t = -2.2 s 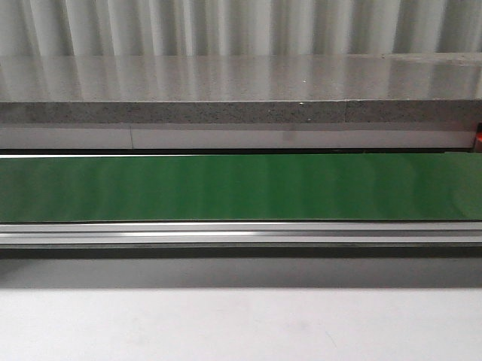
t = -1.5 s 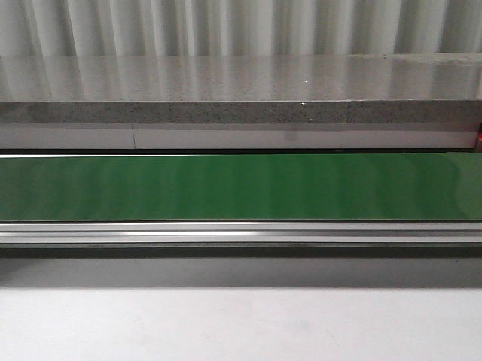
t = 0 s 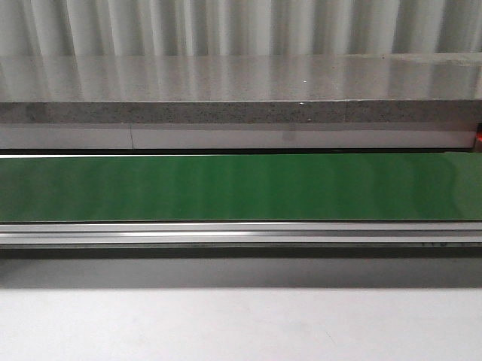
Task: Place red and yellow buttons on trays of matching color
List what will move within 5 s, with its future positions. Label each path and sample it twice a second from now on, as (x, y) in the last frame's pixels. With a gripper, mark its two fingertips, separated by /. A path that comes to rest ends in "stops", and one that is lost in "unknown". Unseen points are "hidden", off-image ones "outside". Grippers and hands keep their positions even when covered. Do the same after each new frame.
yellow mushroom push button: hidden hidden (2, 162) (20, 160) (51, 159) (82, 159) (113, 159) (144, 159) (177, 159) (207, 159) (238, 159)

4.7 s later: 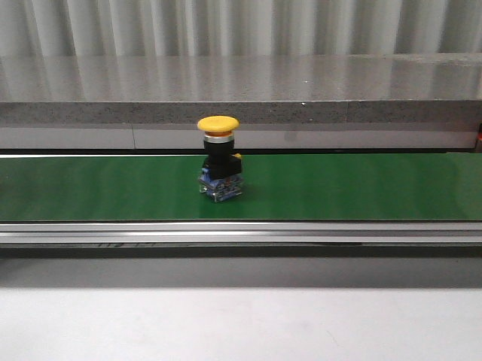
yellow mushroom push button: (220, 159) (250, 159) (282, 158) (313, 158) (345, 158) (359, 156) hidden hidden hidden hidden hidden
red mushroom push button: hidden (2, 163) (19, 156) (46, 156) (77, 156) (107, 156) (138, 155) (170, 155) (201, 155) (232, 155) (264, 155)
black robot gripper: outside outside outside (368, 91)/(427, 99) (334, 138)/(376, 134) (333, 144)/(366, 135) outside outside outside outside outside

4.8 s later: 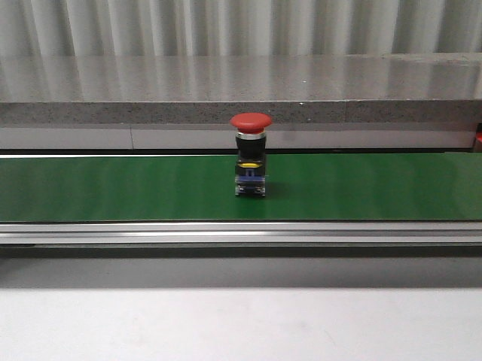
red mushroom push button: (251, 155) (283, 154) (317, 154) (350, 154) (384, 154) (415, 153) (445, 153) (470, 158) (479, 165) hidden hidden

